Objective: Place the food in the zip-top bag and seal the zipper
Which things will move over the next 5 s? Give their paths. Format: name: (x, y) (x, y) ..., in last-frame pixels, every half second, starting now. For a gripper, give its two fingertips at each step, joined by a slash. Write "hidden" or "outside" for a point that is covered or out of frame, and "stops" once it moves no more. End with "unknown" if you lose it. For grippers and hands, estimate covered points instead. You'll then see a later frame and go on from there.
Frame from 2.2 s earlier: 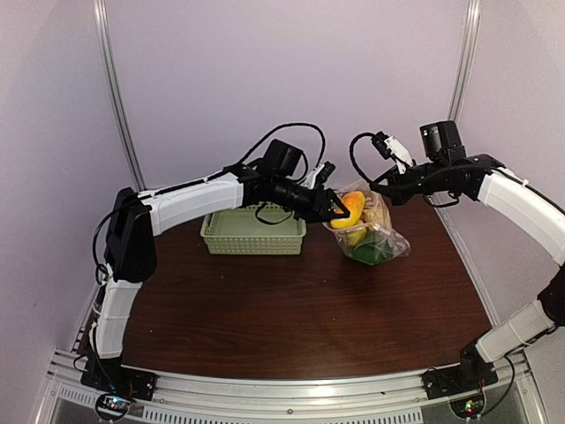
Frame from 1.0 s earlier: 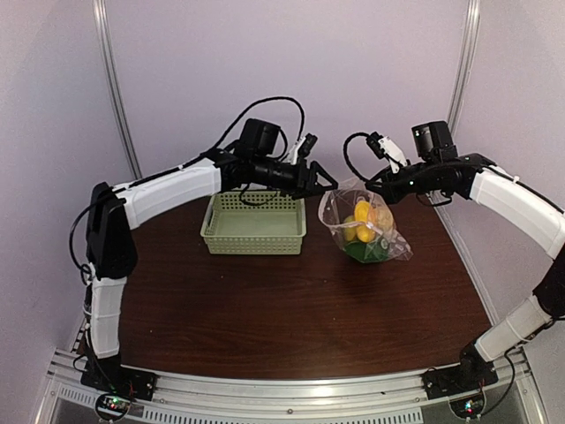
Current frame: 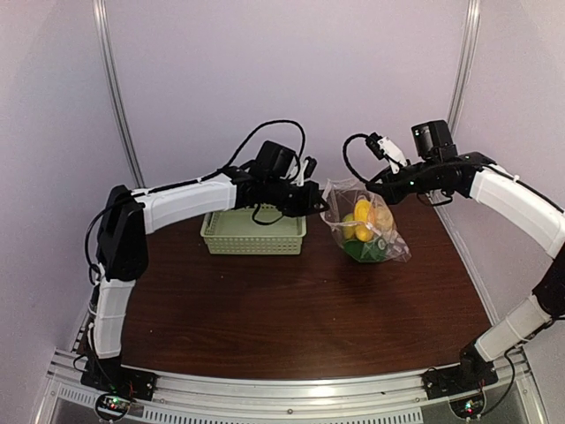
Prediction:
clear zip-top bag: (365, 223) (343, 218) (354, 227) (365, 234) (357, 256) (357, 252) (357, 252) (357, 251) (358, 247) (357, 244) (352, 237)
orange-yellow mango: (365, 214) (352, 212) (360, 219) (364, 225) (355, 252) (352, 249) (354, 247) (356, 245) (356, 242) (356, 240) (342, 234)
green leafy vegetable: (365, 249) (335, 240) (348, 252) (381, 255) (385, 263) (383, 264) (383, 264) (383, 263) (380, 261) (378, 258) (372, 254)
green-yellow round fruit: (349, 226) (327, 217) (336, 229) (349, 253) (365, 278) (359, 276) (360, 274) (361, 271) (358, 268) (356, 264) (343, 259)
yellow lemon: (364, 232) hidden hidden (328, 253) (317, 292) (313, 287) (314, 284) (315, 283) (314, 279) (313, 277) (309, 273)
brown bread roll: (381, 218) hidden hidden (335, 243) (337, 283) (333, 279) (333, 278) (334, 276) (333, 272) (330, 269) (319, 262)
robot's left gripper: (328, 209)/(328, 208) (341, 173)/(341, 172) (340, 194)/(350, 190) (289, 187)/(308, 213) (328, 225)/(334, 261) (347, 220)/(356, 253) (355, 220)/(369, 247) (362, 216)/(379, 246) (363, 223)/(372, 236) (359, 225)/(360, 225) (339, 216)/(339, 217)
robot's right gripper: (368, 186)/(368, 186) (374, 172)/(374, 172) (372, 180)/(372, 180) (371, 184)/(371, 184) (370, 195)/(370, 195) (371, 192)/(371, 192) (370, 190)/(370, 190) (370, 188)/(370, 188) (370, 187)/(370, 187) (395, 181)/(398, 173) (418, 231)/(418, 217)

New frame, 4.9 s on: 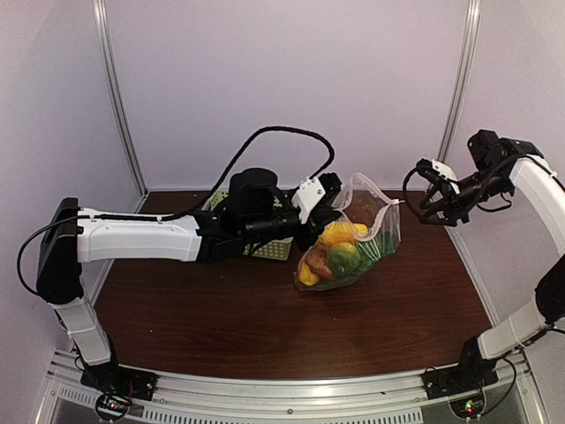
clear zip-top bag: (352, 236) (353, 239) (351, 236) (350, 233) (358, 235) (354, 244) (380, 229) (368, 232) (356, 239) stops
orange-yellow mango: (342, 233) (344, 238) (341, 233) (341, 232) (350, 234) (349, 241) (372, 230) (359, 229) (346, 233) stops
green leafy vegetable: (372, 253) (373, 259) (370, 252) (368, 252) (376, 259) (381, 257) (404, 233) (393, 226) (382, 228) stops
green-yellow round fruit: (343, 258) (343, 262) (340, 258) (338, 256) (342, 255) (345, 265) (377, 251) (366, 252) (354, 259) (349, 260) (348, 260)
yellow lemon: (309, 273) (307, 272) (306, 271) (308, 271) (321, 281) (331, 291) (371, 283) hidden hidden hidden hidden
brown bread roll: (320, 261) (319, 263) (317, 261) (316, 260) (327, 266) (335, 279) (373, 267) hidden hidden hidden hidden
robot's left gripper: (340, 214)/(340, 215) (340, 219)/(340, 219) (335, 212)/(335, 213) (331, 209)/(331, 209) (310, 185)/(313, 189) (299, 173)/(314, 192) (312, 138)/(331, 160) (311, 161)/(328, 185) (354, 193)/(370, 217) (357, 183)/(370, 193) (361, 184)/(372, 194)
robot's right gripper: (421, 220)/(421, 207) (407, 216)/(408, 202) (401, 215)/(401, 206) (396, 209)/(396, 209) (420, 186)/(420, 186) (404, 206)/(404, 206) (407, 161)/(407, 161) (394, 183)/(394, 183) (375, 197)/(375, 197) stops

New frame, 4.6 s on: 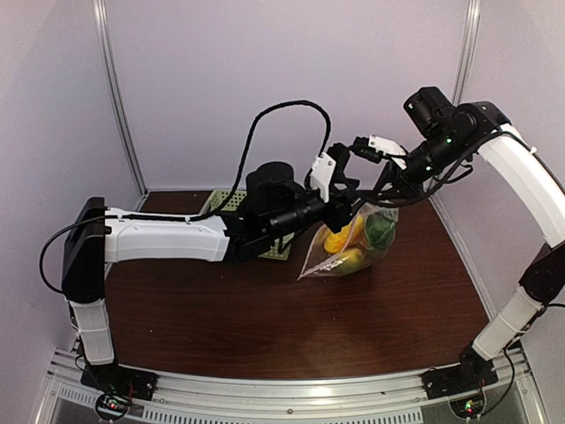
clear zip-top bag: (352, 239) (352, 239) (352, 238) (352, 237) (352, 236) (355, 235) (365, 231) (377, 231) stops
orange-yellow mango: (344, 234) (343, 233) (343, 232) (343, 231) (344, 231) (347, 230) (355, 228) (362, 224) (369, 223) stops
green leafy vegetable: (380, 231) (379, 231) (379, 231) (378, 231) (378, 232) (381, 233) (387, 235) (395, 233) (397, 234) stops
green-yellow round fruit: (349, 260) (348, 260) (348, 260) (344, 259) (343, 258) (346, 257) (350, 254) (359, 250) (364, 247) (367, 246) (372, 245)
brown bread roll: hidden hidden hidden hidden hidden hidden (353, 265) (356, 262) (357, 259) stops
robot's left gripper: (358, 183)/(370, 194) (361, 184)/(371, 194) (354, 193)/(367, 207) (358, 193)/(365, 201) (362, 191)/(366, 195) (366, 196)/(368, 200) (361, 201)/(363, 204) (352, 209)/(354, 212) (348, 211)/(350, 214) (347, 213)/(349, 216) (334, 201)/(353, 223)
robot's right gripper: (373, 198)/(373, 198) (372, 196)/(372, 196) (372, 196)/(372, 196) (372, 196)/(372, 196) (372, 196)/(372, 196) (381, 193)/(381, 193) (404, 181)/(404, 181) (421, 178)/(421, 178) (427, 179)/(427, 179) (429, 179)/(429, 179) (431, 184)/(431, 184)

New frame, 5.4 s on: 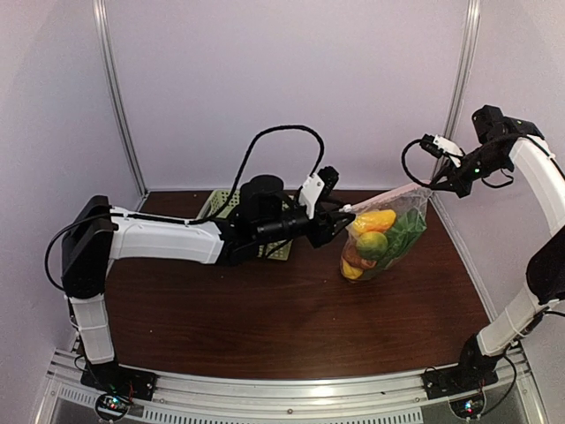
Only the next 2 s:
clear zip-top bag: (383, 231) (382, 227) (369, 193) (363, 251) (362, 264)
orange-yellow mango: (373, 222) (372, 218) (362, 183) (363, 266) (355, 290)
green leafy vegetable: (403, 233) (402, 229) (384, 201) (381, 256) (380, 269)
green-yellow round fruit: (372, 245) (372, 239) (351, 202) (341, 257) (339, 269)
yellow lemon: (352, 269) (352, 269) (332, 214) (338, 226) (339, 229)
brown bread roll: (359, 255) (358, 252) (338, 207) (352, 239) (356, 246)
robot's left gripper: (344, 205)/(354, 218) (353, 202)/(353, 202) (339, 173)/(339, 173) (319, 240)/(327, 257) (260, 159)/(288, 183)
robot's right gripper: (431, 187)/(431, 187) (429, 176)/(429, 176) (425, 172)/(425, 172) (424, 260)/(424, 245) (417, 180)/(437, 163)

